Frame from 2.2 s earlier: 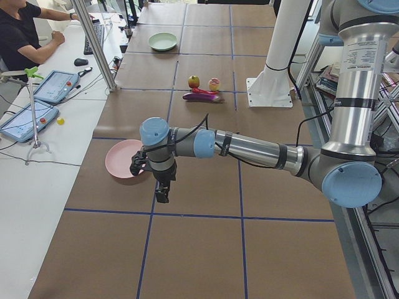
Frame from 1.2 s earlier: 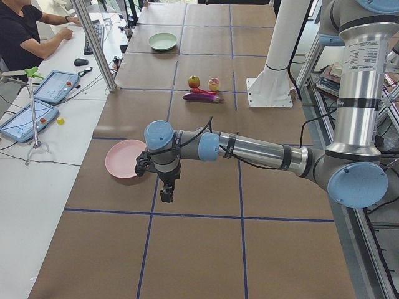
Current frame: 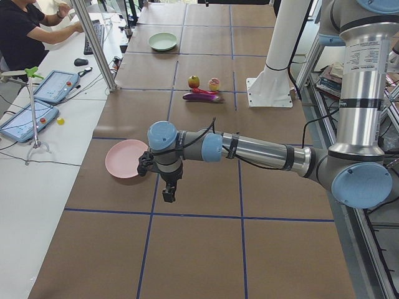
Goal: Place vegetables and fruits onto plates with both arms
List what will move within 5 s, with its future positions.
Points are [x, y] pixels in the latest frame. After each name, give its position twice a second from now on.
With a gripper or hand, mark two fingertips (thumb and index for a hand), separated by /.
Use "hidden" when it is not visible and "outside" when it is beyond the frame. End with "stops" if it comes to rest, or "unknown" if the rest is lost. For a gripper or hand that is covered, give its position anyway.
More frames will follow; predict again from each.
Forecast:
red-yellow pomegranate: [194, 82] [194, 82] [194, 82] [194, 82] [194, 82] [194, 82] [194, 77] [194, 73] [191, 67] [180, 54] [169, 41]
human hand on the left: [79, 24]/[83, 26] [79, 23]/[83, 25] [80, 23]/[83, 25] [80, 23]/[83, 24] [80, 22]/[83, 24] [80, 22]/[83, 23] [68, 25]/[73, 27] [57, 27]/[64, 30] [49, 31]/[57, 34] [50, 37]/[56, 39] [51, 43]/[56, 44]
human hand on the right: [67, 11]/[71, 7] [64, 9]/[65, 5] [60, 7]/[59, 3] [58, 6]/[55, 2] [56, 5]/[53, 1] [54, 5]/[51, 1] [51, 13]/[52, 12] [49, 22]/[52, 22] [48, 29]/[54, 31] [51, 34]/[56, 35] [54, 39]/[58, 38]
robot's left gripper: [173, 200]/[179, 179] [173, 196]/[179, 175] [172, 193]/[179, 173] [171, 192]/[179, 172] [171, 190]/[179, 171] [172, 187]/[179, 167] [172, 183]/[179, 163] stops
robot's right gripper: [207, 8]/[206, 3] [202, 11]/[201, 6] [197, 26]/[197, 21] [199, 56]/[201, 50] [196, 73]/[198, 66] [195, 80]/[196, 71] [192, 87]/[193, 78] [191, 88]/[192, 81] [188, 69]/[189, 61] [173, 48]/[173, 40] [164, 43]/[164, 35]

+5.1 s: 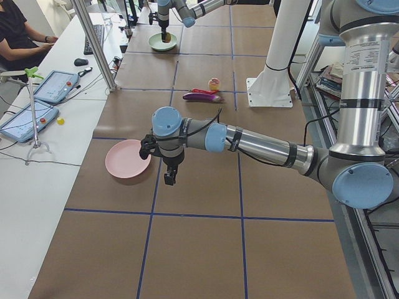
purple eggplant: [203, 97] [203, 97] [203, 97] [203, 97] [203, 97] [201, 97] [195, 95] [189, 92] [177, 96] [147, 118] [127, 134]
robot's left gripper: [173, 182]/[179, 162] [173, 181]/[180, 161] [175, 159]/[180, 141] [186, 118]/[189, 103] [201, 102]/[203, 90] [205, 101]/[207, 91] [206, 102]/[208, 94] [207, 101]/[207, 97] [184, 96]/[184, 92] [154, 112]/[154, 108] [131, 145]/[132, 141]
robot's right gripper: [164, 42]/[164, 35] [164, 43]/[165, 34] [170, 39]/[170, 32] [178, 37]/[178, 31] [186, 42]/[186, 37] [194, 47]/[194, 43] [199, 51]/[199, 47] [207, 59]/[206, 55] [215, 74]/[215, 69] [215, 81]/[217, 74] [213, 83]/[217, 77]

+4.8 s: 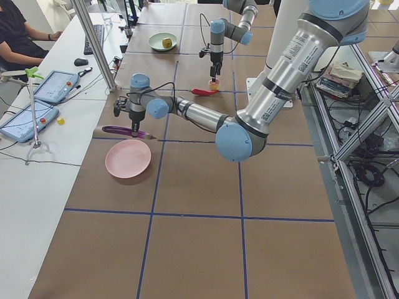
pink-yellow peach: [214, 84] [214, 84] [214, 84] [214, 83] [193, 63] [170, 42] [162, 31] [158, 25] [157, 30] [156, 35] [155, 37]
purple eggplant: [127, 132] [125, 140] [123, 147] [121, 155] stops
red chili pepper: [204, 92] [204, 92] [204, 92] [204, 92] [204, 92] [204, 92] [204, 92] [203, 92] [189, 93] [175, 94] [160, 109]
robot's left gripper: [136, 136]/[136, 132] [124, 160]/[125, 155] [120, 165]/[124, 152] [129, 142]/[131, 129] [164, 114]/[164, 100] [187, 99]/[187, 86] [198, 96]/[198, 86] [202, 98]/[204, 89] [199, 93]/[200, 90] [180, 90]/[180, 87] [149, 118]/[150, 114]
robot's right gripper: [213, 83]/[218, 76] [211, 85]/[216, 79] [210, 87]/[216, 80] [209, 88]/[214, 82] [192, 71]/[197, 65] [165, 47]/[169, 41] [157, 31]/[159, 24] [156, 30]/[158, 23] [160, 34]/[161, 27] stops

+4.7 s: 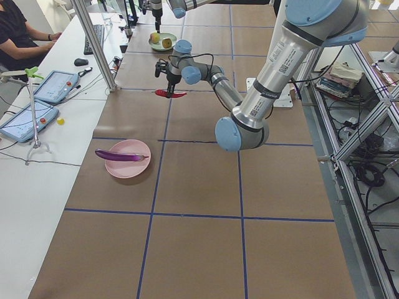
red chili pepper: [170, 94] [153, 119] [136, 145] [133, 150] stops
robot's left gripper: [168, 98]/[168, 95] [139, 133]/[139, 130] [129, 150]/[129, 146] [128, 150]/[128, 137] [133, 153]/[137, 138] [134, 179]/[144, 162] [154, 185]/[164, 166] [180, 196]/[186, 174] [184, 197]/[190, 176] [187, 200]/[192, 179] [191, 204]/[195, 182]
robot's right gripper: [159, 34]/[160, 26] [165, 32]/[167, 26] [177, 33]/[179, 28] [181, 31]/[183, 26] [192, 21]/[194, 16] [195, 11]/[195, 5] [203, 8]/[202, 3] [206, 8]/[205, 3] stops

